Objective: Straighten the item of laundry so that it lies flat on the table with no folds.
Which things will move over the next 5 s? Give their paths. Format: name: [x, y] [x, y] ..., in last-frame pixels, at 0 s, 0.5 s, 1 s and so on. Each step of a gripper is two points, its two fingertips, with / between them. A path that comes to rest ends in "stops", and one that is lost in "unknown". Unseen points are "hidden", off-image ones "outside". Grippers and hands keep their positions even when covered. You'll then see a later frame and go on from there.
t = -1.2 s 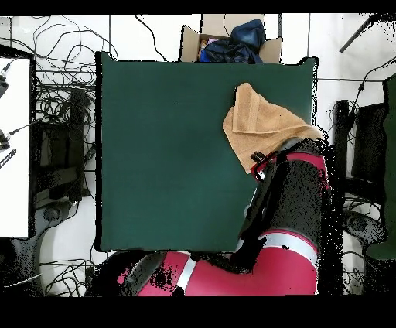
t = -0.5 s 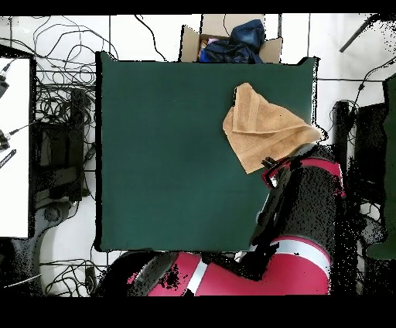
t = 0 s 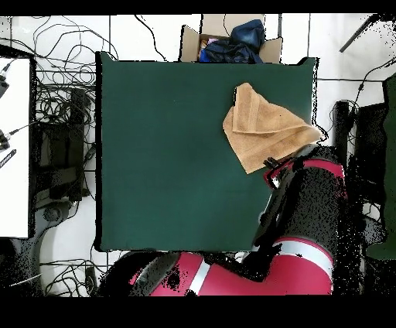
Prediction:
gripper: [268, 161]/[268, 161] [274, 155]/[274, 155] [273, 154]/[273, 154] [268, 157]/[268, 157] [258, 151]/[258, 151] [253, 147]/[253, 147] [245, 145]/[245, 145] [240, 144]/[240, 144] [246, 159]/[246, 159] [260, 171]/[260, 171] [262, 171]/[262, 171]

